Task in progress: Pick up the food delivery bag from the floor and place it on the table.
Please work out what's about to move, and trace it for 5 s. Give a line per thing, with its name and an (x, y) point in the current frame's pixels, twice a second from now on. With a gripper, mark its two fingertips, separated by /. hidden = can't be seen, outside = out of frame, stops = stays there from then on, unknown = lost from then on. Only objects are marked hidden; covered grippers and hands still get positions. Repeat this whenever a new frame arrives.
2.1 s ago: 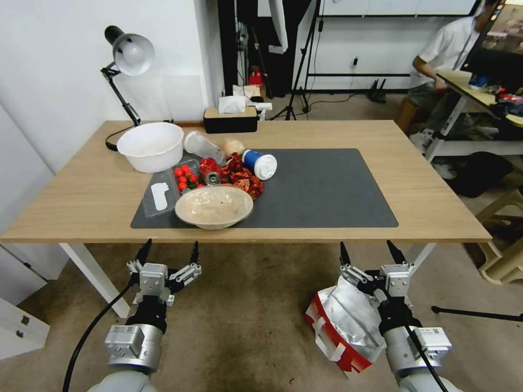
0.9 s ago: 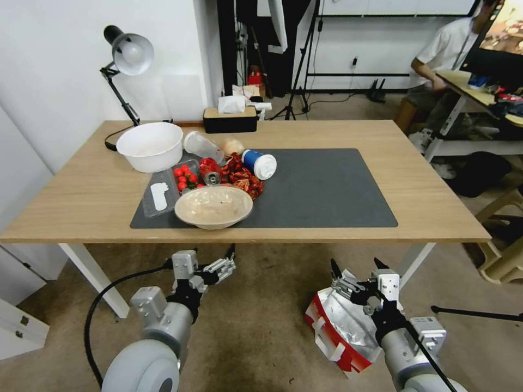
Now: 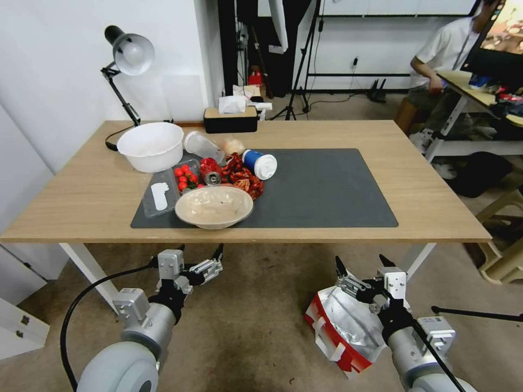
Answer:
red and white delivery bag: (346, 327) (348, 324) (350, 322) (352, 320) (354, 317) (357, 315) (359, 313) (362, 311) (365, 309) (367, 307) (369, 304)

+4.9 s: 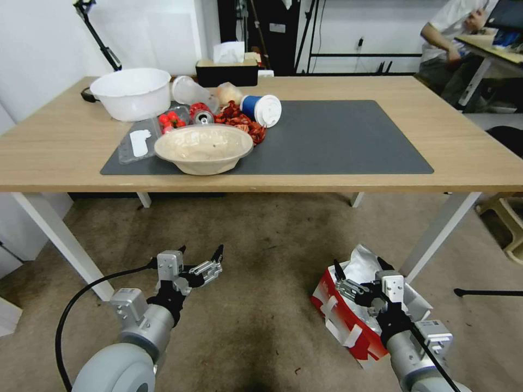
red and white delivery bag: (369, 305) (372, 302) (374, 299) (376, 297) (379, 294) (381, 292) (384, 289) (386, 287) stops

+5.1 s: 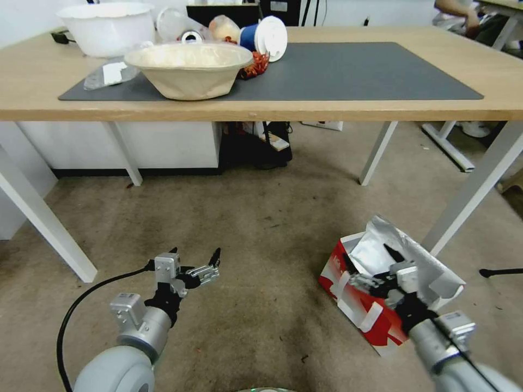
red and white delivery bag: (388, 285) (388, 285) (388, 285) (388, 285) (388, 285) (386, 285) (384, 285) (378, 289) (366, 299) (364, 308) (361, 314)
robot's left gripper: (183, 247)/(220, 246) (183, 248)/(220, 250) (181, 248)/(218, 249) (179, 249)/(216, 250) (175, 249)/(212, 249) (174, 250)/(211, 249) (172, 249)/(209, 249) (166, 245)/(203, 244) (161, 243)/(199, 241) (156, 242)/(194, 238) (154, 240)/(193, 235)
robot's right gripper: (379, 249)/(339, 257) (415, 217)/(380, 232) (416, 211)/(387, 227) (397, 209)/(374, 228) (387, 218)/(369, 235) (376, 224)/(368, 232) (367, 227)/(367, 227) (355, 220)/(355, 220) (356, 220)/(356, 220) (361, 227)/(361, 227) (365, 231)/(365, 231)

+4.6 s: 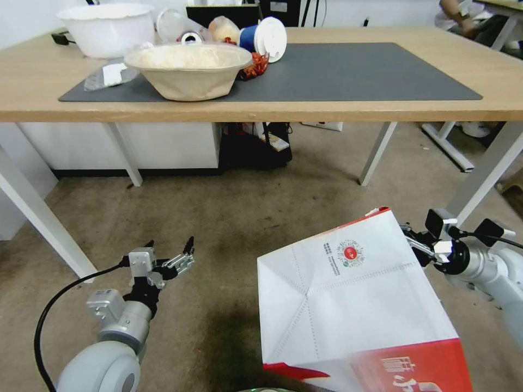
red and white delivery bag: (364, 310) (361, 315) (357, 319) (355, 322) (355, 324) (354, 326) (354, 327) (354, 327) (354, 328) (355, 330) (355, 332)
robot's right gripper: (363, 229)/(363, 229) (365, 231)/(365, 231) (363, 236)/(363, 236) (360, 242)/(360, 242) (360, 243)/(361, 243) (360, 242)/(360, 243) (360, 244)/(360, 244) (360, 244)/(360, 244) stops

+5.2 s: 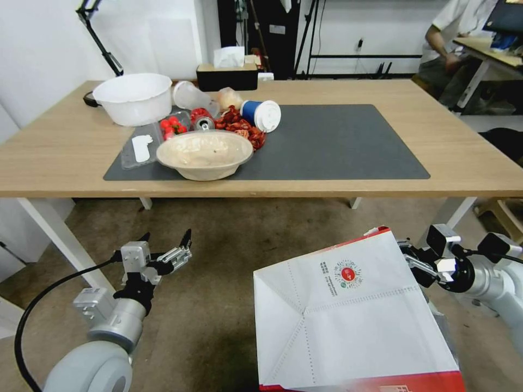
red and white delivery bag: (355, 333) (355, 334) (355, 335) (356, 335) (357, 335) (356, 336) (357, 336) (357, 338) (358, 339) (359, 313) (360, 280)
robot's right gripper: (362, 248)/(362, 248) (362, 249)/(362, 249) (362, 249)/(362, 249) (363, 248)/(363, 248) (364, 249)/(364, 249) (364, 249)/(364, 249) (364, 248)/(364, 249) (365, 250)/(365, 251) (366, 251)/(366, 251) (367, 249)/(367, 249) (366, 229)/(367, 230)

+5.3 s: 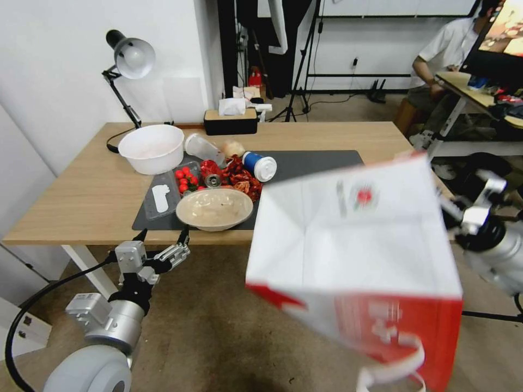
red and white delivery bag: (361, 260) (372, 191) (380, 154) (372, 150) (364, 146) (355, 143) stops
robot's left gripper: (149, 229)/(189, 225) (146, 229)/(186, 225) (147, 231)/(187, 227) (146, 231)/(186, 227) (148, 232)/(188, 228) (144, 228)/(185, 223) (134, 220)/(177, 217) (134, 224)/(176, 222) (126, 229)/(170, 228) (129, 238)/(172, 237) (126, 245)/(169, 244)
robot's right gripper: (388, 171)/(388, 171) (431, 69)/(431, 69) (433, 93)/(433, 93) (432, 95)/(432, 95) (436, 93)/(432, 90) (437, 96)/(419, 83) (434, 122)/(402, 115) (429, 135)/(390, 143) (416, 186)/(376, 193) (406, 228)/(367, 233) (399, 242)/(361, 247)

